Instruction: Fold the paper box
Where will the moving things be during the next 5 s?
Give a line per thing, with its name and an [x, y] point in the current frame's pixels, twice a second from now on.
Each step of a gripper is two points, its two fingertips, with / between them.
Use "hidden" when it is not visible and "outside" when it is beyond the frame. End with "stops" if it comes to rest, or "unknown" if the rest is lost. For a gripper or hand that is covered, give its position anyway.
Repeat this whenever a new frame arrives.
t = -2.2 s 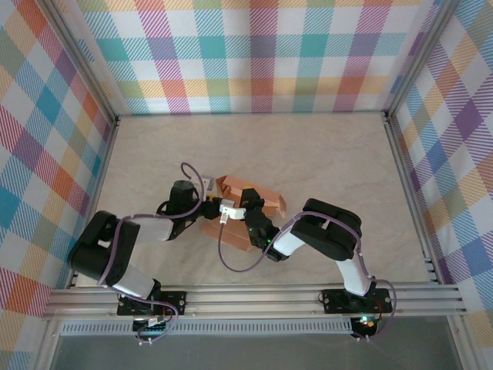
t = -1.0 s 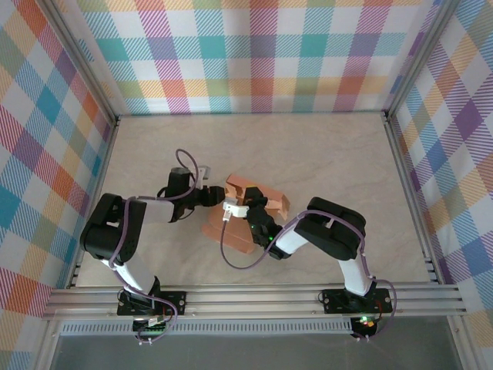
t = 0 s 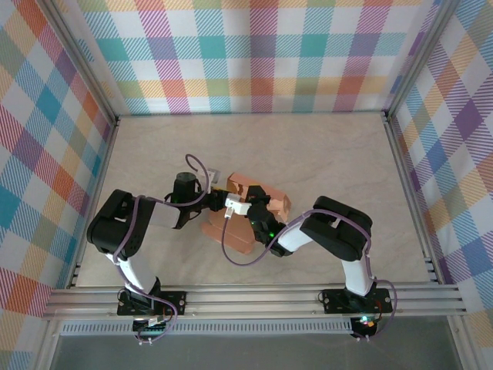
robot's left gripper: [227, 192]/[234, 194] [230, 192]/[234, 193] [231, 191]/[235, 192] [232, 190]/[236, 191] [232, 189]/[236, 190] [234, 189]/[234, 189] [235, 189]/[235, 189] [235, 190]/[235, 190] [239, 194]/[240, 195] stops
robot's right gripper: [252, 185]/[252, 185] [252, 185]/[252, 185] [252, 186]/[252, 186] [251, 186]/[251, 186] [251, 186]/[251, 186] [250, 186]/[250, 186] [244, 196]/[251, 180] [235, 190]/[254, 169] [259, 157]/[278, 162] [242, 178]/[254, 183] [243, 183]/[252, 187]

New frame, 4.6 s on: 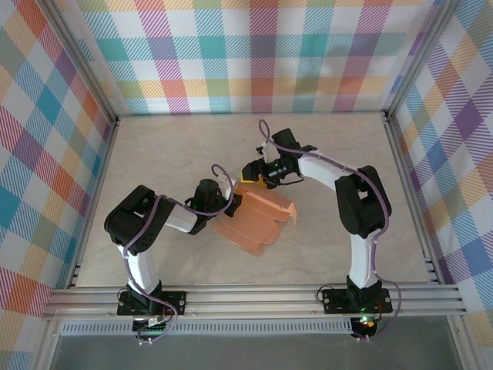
salmon-pink paper box: [254, 214] [252, 216] [249, 217] [250, 213] [250, 210] [251, 210] [251, 210] [249, 209] [243, 208] [245, 203] [248, 187]
robot's left gripper: [241, 195]/[242, 195] [241, 196]/[243, 197] [240, 191]/[244, 193] [241, 189]/[243, 191] [243, 190]/[244, 190] [243, 190]/[244, 190] [244, 190]/[244, 190] [247, 189]/[247, 189] [243, 189]/[244, 189] [240, 187]/[240, 187] [241, 171]/[241, 171]
robot's right gripper: [242, 180]/[253, 185] [243, 183]/[251, 187] [243, 182]/[251, 186] [243, 181]/[250, 186] [243, 180]/[249, 184] [241, 178]/[249, 183] [259, 169]/[268, 176] [256, 180]/[261, 184] [246, 182]/[250, 184] [256, 175]/[263, 181] [295, 167]/[307, 178]

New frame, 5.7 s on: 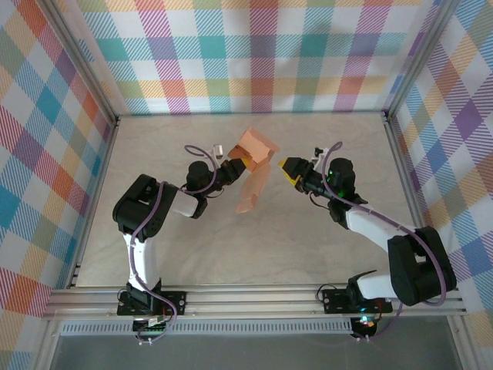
salmon-pink paper box: [253, 164] [256, 165] [257, 167] [257, 170] [257, 173] [254, 177] [249, 179] [243, 180] stops
robot's left gripper: [248, 162]/[248, 162] [249, 163]/[250, 163] [249, 164]/[250, 163] [249, 167]/[250, 167] [249, 168]/[249, 168] [247, 169]/[247, 169] [234, 168]/[234, 168] [222, 167]/[222, 167] stops
robot's right gripper: [280, 163]/[283, 171] [269, 159]/[271, 165] [269, 161]/[270, 164] [271, 164]/[273, 167] [272, 166]/[273, 169] [272, 162]/[279, 171] [267, 134]/[284, 140] [232, 130]/[253, 129] [237, 147]/[253, 146] [240, 149]/[247, 149] [241, 149]/[245, 149]

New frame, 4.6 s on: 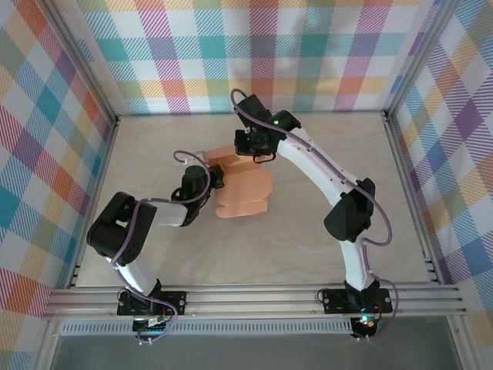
salmon-pink paper box: [241, 180] [241, 180] [241, 180] [245, 180] [248, 180] [249, 183] [248, 183] [250, 186] [251, 189] stops
robot's left gripper: [219, 166]/[219, 166] [219, 166]/[220, 166] [219, 166]/[220, 166] [219, 170]/[220, 170] [230, 172]/[230, 172] [231, 173]/[232, 173] [231, 174]/[232, 174] [232, 180]/[232, 179] [232, 183]/[232, 183] stops
robot's right gripper: [241, 149]/[246, 149] [239, 149]/[246, 150] [236, 148]/[248, 150] [237, 148]/[260, 149] [295, 141]/[307, 147] [268, 151]/[275, 155] [257, 160]/[265, 159] [263, 165]/[272, 162] [265, 168]/[271, 165] [263, 167]/[268, 164] [263, 168]/[267, 166]

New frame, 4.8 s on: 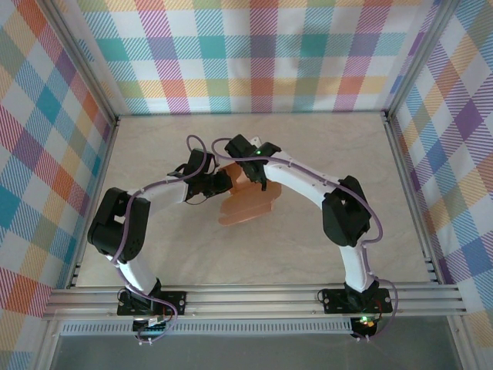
salmon-pink paper box: [249, 190] [248, 190] [249, 190] [249, 189] [249, 188] [249, 188] [235, 194] [218, 213] stops
robot's left gripper: [231, 185]/[232, 185] [231, 186]/[232, 185] [231, 185]/[232, 184] [231, 185]/[232, 184] [234, 182]/[234, 182] [234, 181]/[234, 181] [223, 174]/[223, 174] [202, 204]/[202, 204] [199, 197]/[212, 204] [185, 155]/[212, 159] [142, 177]/[172, 170]
robot's right gripper: [263, 169]/[268, 166] [264, 165]/[266, 164] [265, 164]/[266, 163] [265, 163]/[266, 162] [254, 165]/[271, 157] [255, 161]/[280, 154] [274, 163]/[297, 164] [271, 165]/[294, 167] [272, 165]/[294, 166] [262, 174]/[284, 173] [228, 197]/[248, 187]

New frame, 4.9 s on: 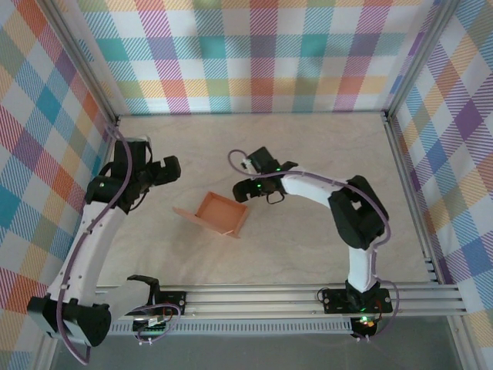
salmon-pink paper box: [216, 216] [222, 203] [229, 190] [240, 181] [240, 181] [233, 174] [226, 167] [228, 168] [233, 169] [244, 180] [249, 187]
robot's left gripper: [142, 172]/[172, 165] [145, 183]/[175, 176] [162, 186]/[189, 179] [165, 198]/[190, 187] [171, 213]/[194, 200] [172, 212]/[195, 199] [191, 205]/[211, 192] [204, 188]/[222, 175] [216, 189]/[235, 178] [225, 199]/[245, 190] [215, 191]/[238, 187]
robot's right gripper: [238, 194]/[259, 186] [219, 198]/[239, 186] [255, 188]/[277, 186] [270, 184]/[293, 185] [274, 207]/[285, 207] [237, 200]/[249, 199] [264, 179]/[279, 181] [262, 171]/[269, 175] [257, 180]/[262, 183] [268, 201]/[273, 204] [280, 193]/[293, 196]

